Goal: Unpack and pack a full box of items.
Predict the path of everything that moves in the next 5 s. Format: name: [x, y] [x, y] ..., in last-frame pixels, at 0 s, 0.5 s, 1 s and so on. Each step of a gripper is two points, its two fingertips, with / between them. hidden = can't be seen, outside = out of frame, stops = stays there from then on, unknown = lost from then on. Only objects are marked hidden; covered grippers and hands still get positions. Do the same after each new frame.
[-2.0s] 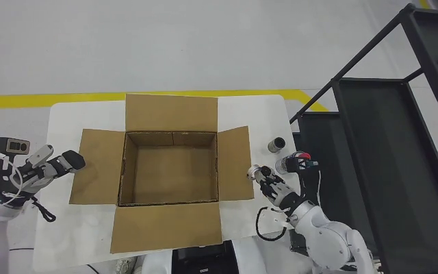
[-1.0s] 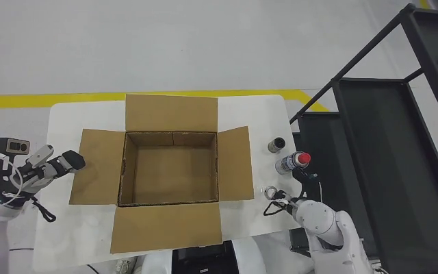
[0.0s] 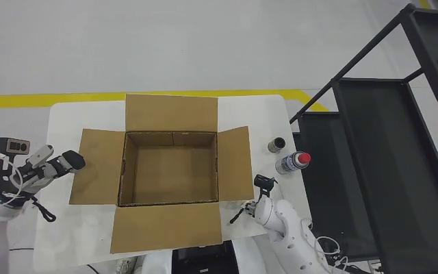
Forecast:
metal bearing ring: [246, 205] [242, 204] [236, 202] stops
robot's right gripper: [251, 208]/[252, 208] [240, 201]/[266, 211] [246, 196]/[275, 207] [259, 200]/[278, 203] [259, 200]/[278, 203] [259, 200]/[278, 203] [259, 200]/[278, 203] [259, 200]/[278, 203] [242, 198]/[269, 202] [232, 202]/[256, 205] [234, 199]/[250, 202]

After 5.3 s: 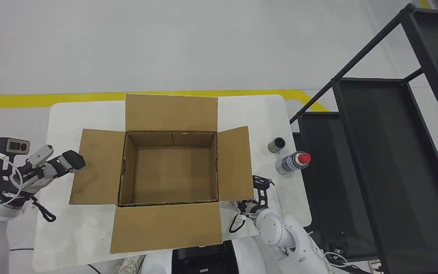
metal bearing ring: [236, 202] [235, 201] [249, 198] [238, 198] [216, 197] [184, 182] [182, 171] [182, 171] [166, 173] [154, 174] hidden
robot's right gripper: [234, 199]/[247, 202] [238, 201]/[240, 201] [251, 197]/[251, 197] [268, 188]/[268, 188] [218, 194]/[218, 193] [190, 179]/[190, 179] [187, 169]/[187, 169] [187, 169]/[187, 169] [171, 164]/[172, 164] [159, 171]/[160, 170] [160, 171]/[160, 170]

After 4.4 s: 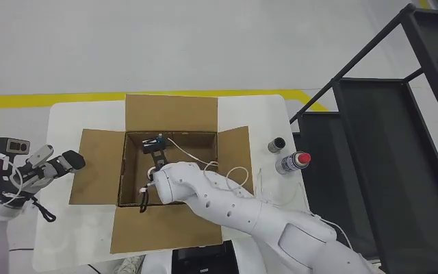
metal bearing ring: [154, 174] hidden hidden hidden hidden [163, 173] stops
robot's right gripper: [159, 172]/[160, 172] [160, 170]/[161, 170] [156, 173]/[167, 170] [127, 170]/[170, 162] [161, 165]/[204, 153] [227, 151]/[259, 151] [245, 151]/[277, 156] [248, 148]/[281, 155] [300, 135]/[327, 151] [286, 147]/[318, 157] [283, 152]/[317, 161]

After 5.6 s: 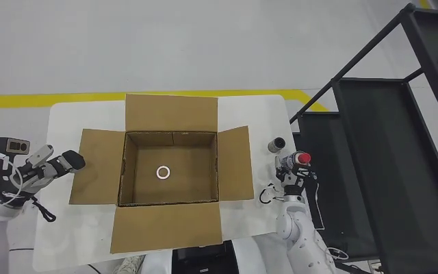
spray can with red cap: [292, 162] [289, 159] [302, 152] [288, 147] [219, 171] [205, 176] [201, 182] [203, 192] stops
robot's right gripper: [274, 157]/[307, 165] [282, 154]/[299, 159] [295, 146]/[312, 151] [277, 146]/[296, 141] [209, 173]/[228, 163] [194, 177]/[213, 168] [188, 185]/[211, 173] [183, 189]/[216, 167] [188, 226]/[214, 191] [191, 230]/[214, 192] [185, 237]/[202, 196]

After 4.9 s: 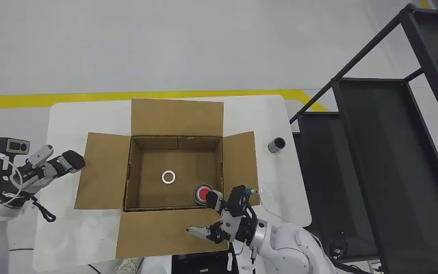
spray can with red cap: [203, 194] [203, 194] hidden [203, 194] [204, 193] [207, 186] [207, 179] [207, 176] stops
robot's right gripper: [187, 234]/[208, 195] [178, 231]/[194, 198] [167, 206]/[190, 175] [164, 230]/[180, 188] [186, 235]/[197, 196] [186, 213]/[201, 180] [177, 200]/[196, 170] [170, 193]/[189, 163] [211, 196]/[220, 156] [260, 160]/[279, 139] [265, 155]/[292, 145]

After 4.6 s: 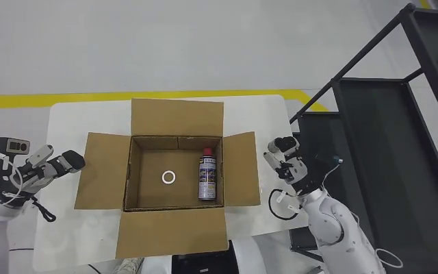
dark metal cylinder: [276, 145] [276, 145] [276, 145] [276, 145] [276, 145] [278, 144] [282, 142] [301, 139] [324, 138] [337, 138] [341, 138]
robot's right gripper: [264, 156]/[285, 138] [266, 156]/[295, 148] [267, 158]/[295, 149] [270, 148]/[305, 141] [264, 147]/[295, 141] [262, 145]/[292, 141] [270, 140]/[284, 139] [295, 133]/[307, 131] [318, 130]/[331, 129] [332, 133]/[344, 132] [329, 131]/[342, 125]

